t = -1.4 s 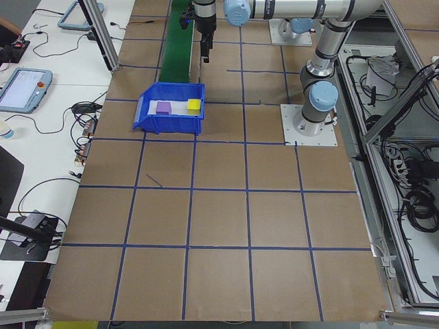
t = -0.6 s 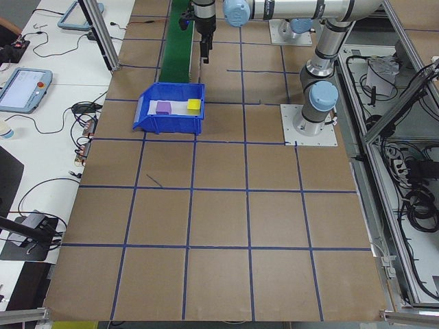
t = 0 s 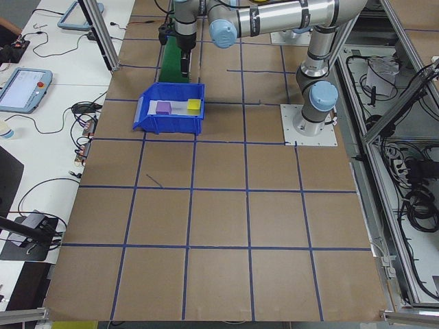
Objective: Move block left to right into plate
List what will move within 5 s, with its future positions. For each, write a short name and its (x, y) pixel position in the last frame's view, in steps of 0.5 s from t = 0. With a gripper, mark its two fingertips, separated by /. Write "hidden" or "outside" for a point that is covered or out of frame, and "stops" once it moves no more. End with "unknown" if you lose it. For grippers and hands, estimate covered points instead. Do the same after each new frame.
purple block: (163, 109) (163, 109) (163, 109) (163, 109) (163, 109) (163, 104) (162, 88) (162, 71) (162, 59) (167, 61) (173, 72)
robot's left gripper: (186, 75)/(188, 62) (165, 91)/(167, 77) (155, 107)/(157, 93) (153, 111)/(156, 97) (156, 113)/(158, 99) (162, 115)/(163, 109) (160, 112)/(160, 106) (154, 85)/(155, 80) (161, 62)/(162, 57) (168, 70)/(168, 62) (172, 75)/(172, 62)

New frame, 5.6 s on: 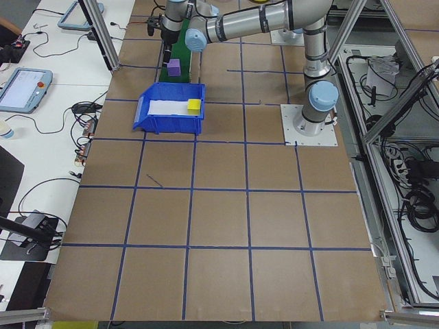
purple block: (174, 67) hidden hidden hidden hidden hidden (176, 43) (177, 40) (177, 36) (178, 32) (179, 29)
robot's left gripper: (165, 66)/(165, 53) (162, 83)/(163, 71) (172, 102)/(174, 89) (182, 104)/(182, 91) (184, 104)/(184, 92) (185, 106)/(186, 94) (190, 109)/(190, 97) stops
robot's right gripper: outside outside outside outside outside outside stops

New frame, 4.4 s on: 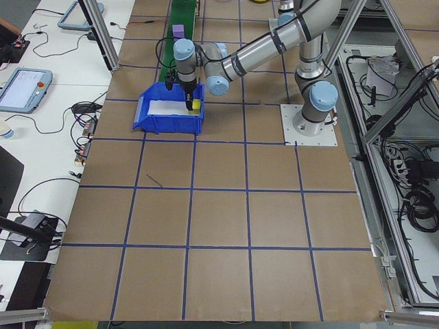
purple block: (178, 32) (179, 29) (179, 26) (180, 22) (180, 19) (181, 15) (181, 12) hidden hidden hidden hidden
yellow block: (194, 107) (194, 107) (194, 107) (194, 107) (194, 107) (192, 106) (188, 101) (179, 78) (172, 60) stops
robot's left gripper: (190, 109)/(191, 97) (190, 110)/(191, 98) (190, 110)/(191, 98) (191, 111)/(191, 99) (192, 112)/(192, 100) (192, 111)/(193, 104) (186, 106)/(186, 99) (174, 79)/(175, 72) (169, 58)/(170, 51) (170, 55)/(171, 48) (168, 63)/(170, 56)
robot's right gripper: (187, 0)/outside outside outside outside (177, 1)/outside (180, 4)/(182, 2) (180, 7)/(181, 4) (182, 9)/(183, 5) (182, 9)/(183, 5) (184, 11)/(184, 11) (184, 5)/(184, 4)

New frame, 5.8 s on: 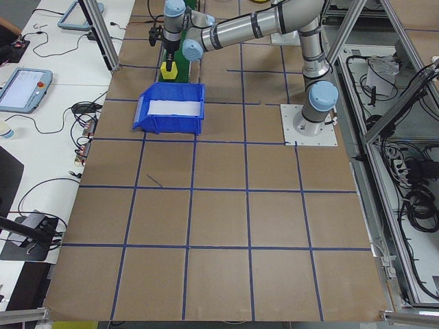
yellow block: (169, 70) (170, 66) (171, 62) (171, 58) (172, 54) (173, 49) (173, 46) (174, 42) (175, 38) (175, 34) (176, 30)
robot's left gripper: (168, 70)/(170, 57) (171, 57)/(172, 43) (185, 43)/(185, 29) (199, 44)/(198, 31) (205, 45)/(204, 32) stops
robot's right gripper: outside outside outside outside outside outside outside (176, 1)/outside stops

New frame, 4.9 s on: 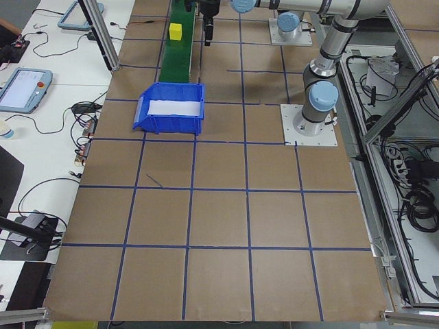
yellow block: (176, 32) (176, 28) (177, 24) (177, 20) (178, 17) (178, 14) (179, 11) (179, 9) hidden hidden hidden
robot's right gripper: (177, 3)/(178, 0) (177, 3)/(179, 1) (177, 3)/(179, 0) (177, 3)/(179, 1) (177, 3)/(179, 1) (177, 4)/(179, 2) (176, 3)/(179, 2) (176, 6)/(179, 4) (179, 7)/(181, 5) outside outside

